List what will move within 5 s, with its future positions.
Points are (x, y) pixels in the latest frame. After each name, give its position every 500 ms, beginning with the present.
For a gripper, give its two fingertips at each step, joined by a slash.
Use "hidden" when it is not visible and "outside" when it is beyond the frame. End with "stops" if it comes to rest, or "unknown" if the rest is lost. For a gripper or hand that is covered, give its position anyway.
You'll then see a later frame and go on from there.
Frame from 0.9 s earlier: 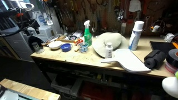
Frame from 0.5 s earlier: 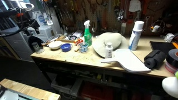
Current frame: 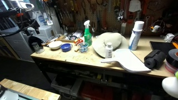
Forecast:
small blue bowl: (66, 47) (66, 47) (66, 47) (66, 47) (66, 47) (66, 47) (67, 47) (63, 42) (58, 39) (54, 41) (53, 43)
gripper: (39, 34)/(30, 36) (44, 36)/(36, 37) (60, 44)/(55, 43) (62, 46)/(59, 43) (66, 48)/(64, 44) (68, 50)/(67, 48) (69, 50)/(68, 49) (68, 44)/(67, 43) (58, 41)/(58, 41) (55, 43)/(55, 43) (57, 44)/(56, 44)

